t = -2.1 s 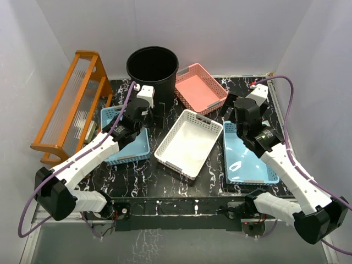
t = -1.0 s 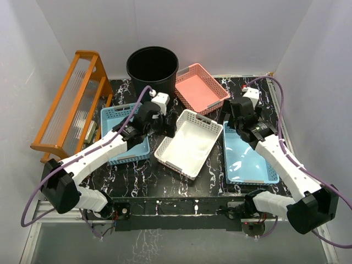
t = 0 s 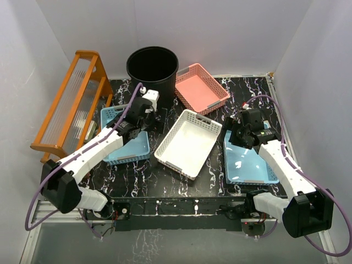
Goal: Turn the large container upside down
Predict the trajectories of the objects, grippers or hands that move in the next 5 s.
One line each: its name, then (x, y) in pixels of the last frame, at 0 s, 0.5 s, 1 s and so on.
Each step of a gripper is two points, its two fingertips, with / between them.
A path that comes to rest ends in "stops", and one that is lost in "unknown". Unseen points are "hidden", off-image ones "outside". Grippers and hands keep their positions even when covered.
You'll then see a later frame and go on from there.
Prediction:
blue perforated basket: (250, 153) (250, 153) (250, 154) (250, 155) (249, 155) (248, 154) (220, 142) (214, 137) (225, 136) (236, 136) (241, 144)
white perforated basket: (189, 144) (189, 144) (190, 145) (195, 146) (187, 144) (175, 141) (172, 141) stops
robot's left gripper: (144, 120)/(163, 125) (140, 117)/(160, 121) (160, 131)/(177, 137) (172, 136)/(188, 142) (163, 134)/(175, 138) (144, 130)/(162, 130) (152, 119)/(172, 122) (152, 120)/(172, 124) (151, 121)/(171, 125) (152, 122)/(171, 126) (154, 122)/(173, 126)
robot's right gripper: (218, 138)/(237, 144) (224, 145)/(230, 147) (224, 145)/(226, 146) (225, 145)/(227, 145) (225, 145)/(227, 145) (223, 145)/(225, 145) (210, 127)/(211, 127) (215, 124)/(215, 125) (235, 122)/(238, 126) (258, 127)/(272, 138) (260, 118)/(275, 129)

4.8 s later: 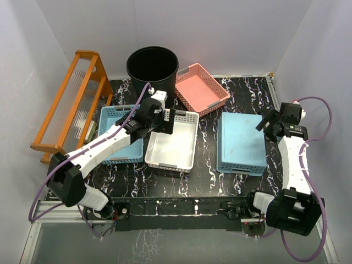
blue perforated basket: (241, 144) (241, 144) (241, 144) (246, 144) (256, 146) stops
white perforated basket: (172, 141) (172, 141) (172, 141) (172, 141) (172, 141) (172, 141) (172, 141) (172, 141) (197, 140) (201, 139) (199, 142)
robot's left gripper: (153, 122)/(172, 126) (153, 122)/(173, 126) (151, 123)/(171, 127) (151, 123)/(170, 128) (155, 125)/(174, 130) (170, 129)/(187, 136) (177, 138)/(195, 145) (191, 145)/(198, 148) (209, 145)/(210, 145) (209, 136)/(209, 136) (202, 132)/(202, 131)
robot's right gripper: (261, 129)/(275, 141) (246, 99)/(260, 109) (211, 110)/(227, 117) (204, 129)/(220, 135) (216, 133)/(235, 140) (209, 122)/(226, 129) (214, 123)/(231, 130) (222, 104)/(240, 112) (236, 99)/(256, 109) (255, 88)/(276, 100) (250, 91)/(271, 102)

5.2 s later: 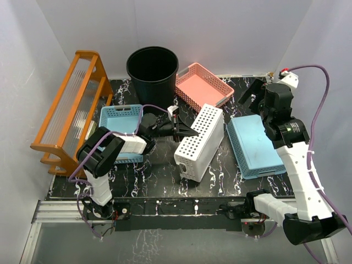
white perforated basket: (200, 143) (209, 150) (211, 166) (211, 167) (211, 167) (184, 149) (163, 145) (172, 153) (188, 148) (186, 149) (174, 155)
robot's left gripper: (199, 134)/(199, 133) (185, 136)/(192, 126) (173, 137)/(184, 130) (158, 113)/(173, 109) (142, 108)/(160, 101) (138, 108)/(156, 104) (123, 72)/(144, 70) (127, 81)/(148, 78) (132, 90)/(152, 88) (133, 102)/(153, 101) (134, 103)/(154, 101)
robot's right gripper: (244, 93)/(265, 104) (228, 107)/(248, 114) (223, 121)/(242, 127) (188, 152)/(206, 149) (185, 175)/(192, 172) (167, 152)/(168, 152) (156, 143)/(157, 143) (173, 145)/(173, 145) (194, 138)/(200, 144) (201, 136)/(212, 141) (210, 140)/(223, 144)

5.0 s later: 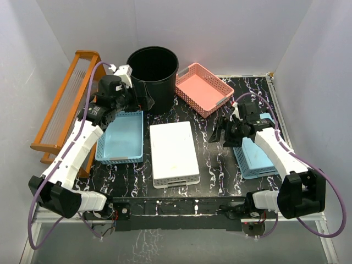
pink perforated basket: (203, 90) (203, 90) (203, 90) (201, 90) (197, 88) (189, 90) (198, 96) (202, 97) (200, 101) stops
robot's left gripper: (134, 103)/(154, 101) (134, 120)/(153, 118) (130, 128)/(150, 126) (130, 125)/(150, 123) (131, 124)/(150, 122) (131, 124)/(150, 122) (131, 124)/(150, 122) (131, 122)/(150, 121) (127, 122)/(147, 120) (125, 137)/(145, 135) (113, 119)/(134, 115)
robot's right gripper: (210, 141)/(223, 145) (192, 100)/(206, 99) (188, 105)/(196, 103) (192, 98)/(193, 98) (199, 86)/(200, 86) (194, 84)/(194, 85) (211, 89)/(211, 90) (219, 97)/(220, 102) (224, 93)/(233, 104) (194, 93)/(210, 96) (157, 139)/(172, 127)

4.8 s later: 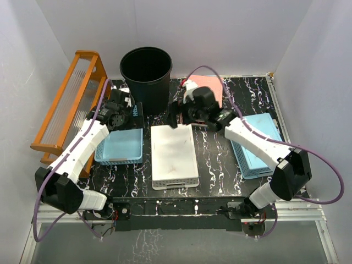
white perforated basket: (174, 157) (174, 157) (177, 156) (198, 161) (198, 161) (207, 162) stops
blue perforated basket: (120, 135) (120, 135) (120, 135) (120, 135) (120, 135) (120, 135) (119, 135) (137, 132) (165, 134) (164, 135) (161, 137)
robot's left gripper: (121, 128)/(142, 125) (102, 120)/(123, 114) (97, 120)/(119, 114) (102, 121)/(123, 116) (116, 136)/(137, 133) (123, 138)/(143, 136) (133, 142)/(143, 142) (143, 139)/(144, 139) (164, 134)/(165, 134) (166, 138)/(167, 137) (149, 142)/(155, 138)
robot's right gripper: (166, 121)/(182, 114) (149, 143)/(164, 128) (155, 145)/(169, 131) (176, 148)/(191, 135) (172, 141)/(190, 130) (187, 152)/(204, 141) (178, 140)/(197, 130) (182, 131)/(203, 123) (192, 118)/(214, 112) (193, 116)/(216, 111) (184, 124)/(205, 118)

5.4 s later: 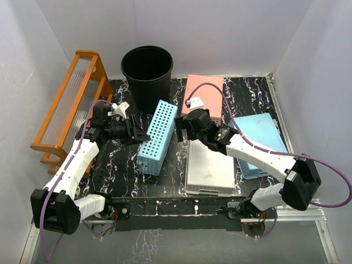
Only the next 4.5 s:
blue perforated basket: (157, 137) (156, 137) (162, 137) (164, 140) (163, 141) (158, 145) (153, 152) stops
robot's left gripper: (143, 141)/(149, 138) (146, 137)/(146, 136) (154, 133)/(154, 133) (152, 137)/(152, 136) (146, 141)/(146, 140) (131, 150)/(140, 138) (110, 141)/(126, 132) (132, 95)/(153, 94) (153, 68)/(174, 74) (159, 77)/(173, 83)
robot's right gripper: (178, 132)/(197, 126) (177, 132)/(196, 127) (191, 118)/(211, 117) (192, 119)/(212, 118) (191, 119)/(211, 118) (191, 120)/(210, 119) (188, 118)/(207, 117) (192, 105)/(211, 107) (206, 106)/(226, 111) (206, 107)/(226, 112)

